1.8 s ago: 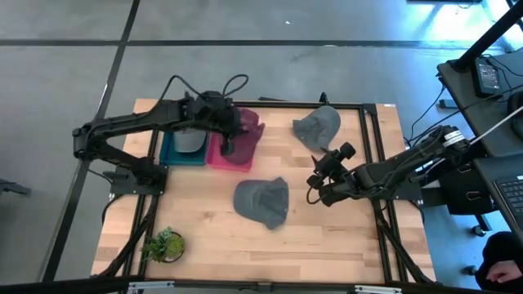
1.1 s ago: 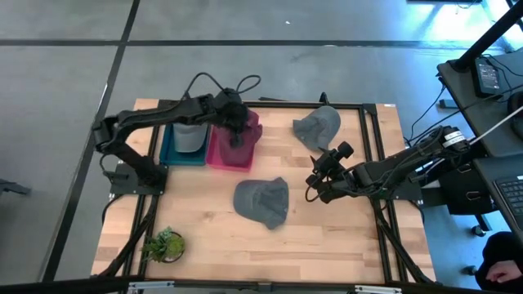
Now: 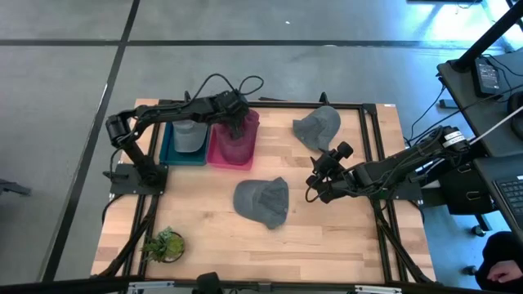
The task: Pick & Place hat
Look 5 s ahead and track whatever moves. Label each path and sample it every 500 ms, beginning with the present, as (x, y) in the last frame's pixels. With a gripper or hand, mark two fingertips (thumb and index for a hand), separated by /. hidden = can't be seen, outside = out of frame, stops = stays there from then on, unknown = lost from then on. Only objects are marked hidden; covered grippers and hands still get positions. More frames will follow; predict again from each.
gray cap: (261, 203) (261, 203) (261, 203) (261, 203) (261, 203) (261, 203) (260, 203) (260, 201) (258, 192) (235, 159) (208, 138)
robot's left gripper: (238, 113)/(240, 119) (240, 111)/(243, 119) (257, 141)/(257, 150) (275, 184)/(271, 193) (283, 196)/(279, 205) (291, 187)/(287, 195) (286, 192)/(282, 200) (281, 196)/(280, 199) (283, 182)/(283, 183) (255, 139)/(255, 140) (206, 117)/(206, 117)
robot's right gripper: (311, 156)/(318, 148) (310, 158)/(317, 150) (304, 166)/(310, 158) (302, 188)/(305, 178) (306, 193)/(309, 183) (306, 192)/(309, 183) (307, 192)/(310, 183) (307, 192)/(310, 183) (307, 191)/(310, 181) (300, 185)/(303, 175) (299, 184)/(301, 174)

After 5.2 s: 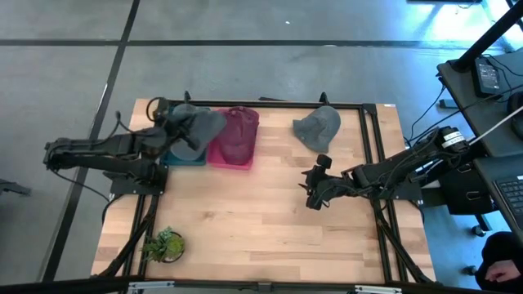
robot's left gripper: (196, 115)/(196, 115) (188, 119)/(188, 119) (176, 114)/(178, 115) (174, 115)/(183, 117) (184, 105)/(195, 109) (215, 116)/(220, 124) (222, 119)/(228, 127) (224, 122)/(229, 131) stops
robot's right gripper: (299, 184)/(301, 174) (299, 184)/(301, 174) (299, 184)/(301, 174) (299, 180)/(302, 170) (299, 164)/(304, 156) (309, 150)/(315, 143) (304, 125)/(308, 117) (303, 129)/(302, 121) (302, 122)/(300, 113) (301, 122)/(300, 114) (297, 120)/(297, 119)

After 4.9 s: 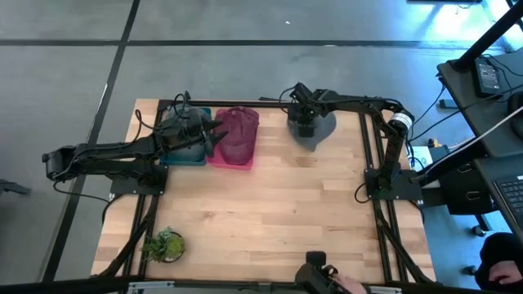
gray cap: (311, 127) (289, 132) (279, 121) (275, 129) (273, 134) (273, 136) (270, 135) (263, 143) (261, 144) (251, 142) (220, 143)
robot's left gripper: (224, 123)/(229, 131) (225, 125)/(230, 132) (241, 137)/(243, 146) (256, 142)/(258, 152) (257, 141)/(261, 151) (251, 133)/(257, 142) (251, 134)/(257, 143) (252, 134)/(257, 143) (254, 135)/(255, 137) (248, 133)/(249, 134) (226, 136)/(227, 137)
robot's right gripper: (298, 118)/(298, 118) (286, 120)/(286, 120) (285, 109)/(285, 109) (273, 118)/(274, 117) (276, 121)/(276, 121) (278, 122)/(278, 122) (274, 123)/(274, 123) (268, 132)/(268, 132) (267, 133)/(267, 133) (273, 142)/(274, 136) (295, 148)/(298, 139)

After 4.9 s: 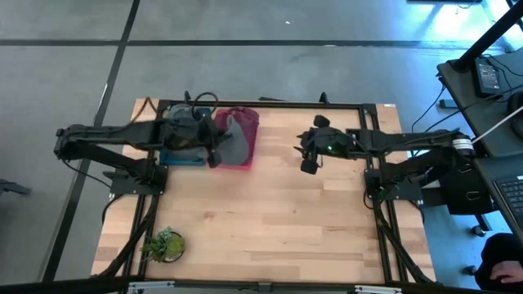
gray cap: (226, 141) (196, 148) (190, 139) stops
hand on the right: (500, 281)/(489, 278) (500, 281)/(489, 278) (500, 281)/(489, 278) (500, 280)/(489, 278) (502, 280)/(491, 277) (509, 278)/(499, 276) (515, 276)/(506, 275) (515, 276)/(506, 275) outside outside outside
robot's left gripper: (232, 133)/(233, 134) (202, 133)/(202, 134) (200, 132)/(199, 134) (192, 132)/(192, 133) (187, 117)/(187, 120) (199, 115)/(200, 122) (190, 106)/(194, 118) (209, 115)/(215, 127) (211, 140)/(213, 154) (203, 144)/(203, 158) (203, 147)/(202, 161)
robot's right gripper: (294, 145)/(297, 136) (295, 154)/(299, 146) (295, 156)/(299, 148) (295, 156)/(299, 148) (295, 156)/(299, 148) (296, 156)/(300, 148) (296, 157)/(300, 148) (298, 169)/(299, 160) (313, 174)/(313, 165) (320, 174)/(319, 165) (324, 170)/(323, 161)

